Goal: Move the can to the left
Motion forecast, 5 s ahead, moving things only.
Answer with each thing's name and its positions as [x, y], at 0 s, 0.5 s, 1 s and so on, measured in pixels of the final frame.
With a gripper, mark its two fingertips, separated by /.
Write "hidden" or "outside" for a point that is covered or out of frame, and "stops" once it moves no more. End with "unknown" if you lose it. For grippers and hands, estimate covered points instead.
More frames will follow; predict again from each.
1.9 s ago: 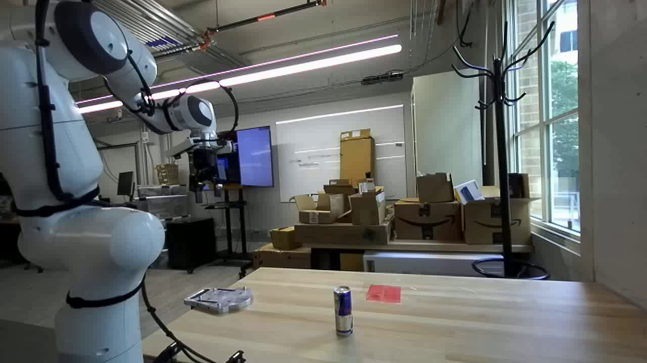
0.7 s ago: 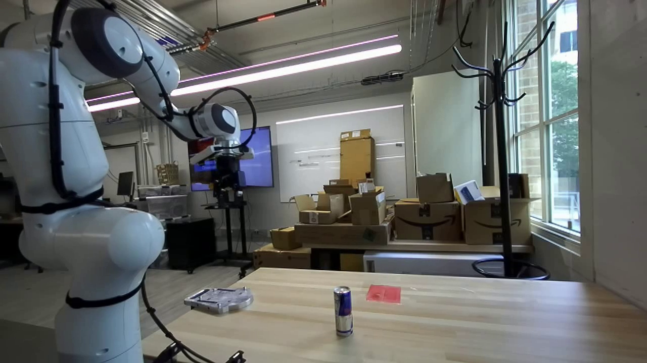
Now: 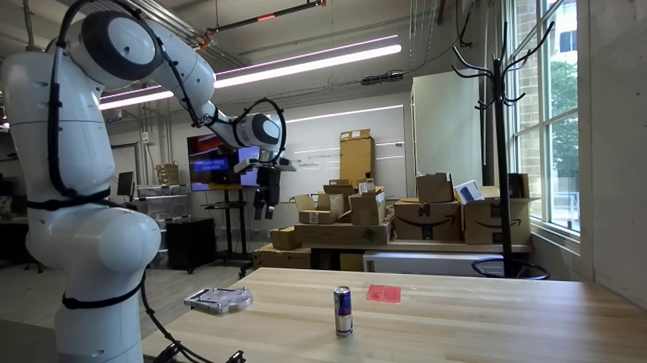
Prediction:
gripper: [269, 220]/[258, 220] [288, 240]/[280, 236] [305, 267]/[302, 261] [315, 281]/[314, 273] [322, 299]/[324, 288] [332, 304]/[334, 292] [337, 295]/[337, 284] [337, 298]/[336, 287] [339, 302]/[338, 291] [343, 306]/[342, 295] [343, 307]/[342, 300]

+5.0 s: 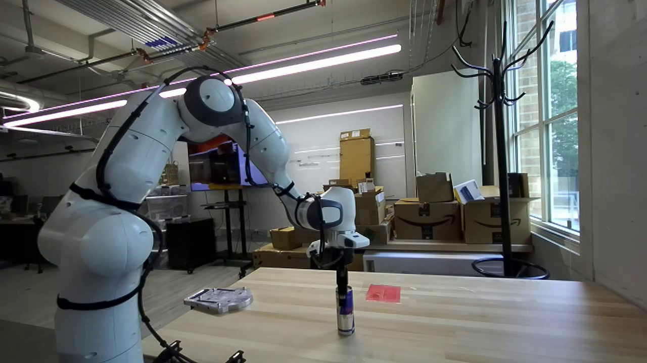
blue and silver can: [345, 311] [344, 301] [314, 261] [265, 243] [226, 240] [229, 253] [231, 265] [228, 272] [225, 278] stops
gripper: [343, 307]/[342, 300] [343, 299]/[341, 293] [315, 257]/[309, 253] [268, 237]/[259, 236] [231, 232]/[221, 233] [233, 252]/[223, 253] [236, 257]/[225, 258] [231, 266]/[220, 265] [231, 273]/[221, 272] [235, 272]/[218, 270] [237, 263]/[221, 261]

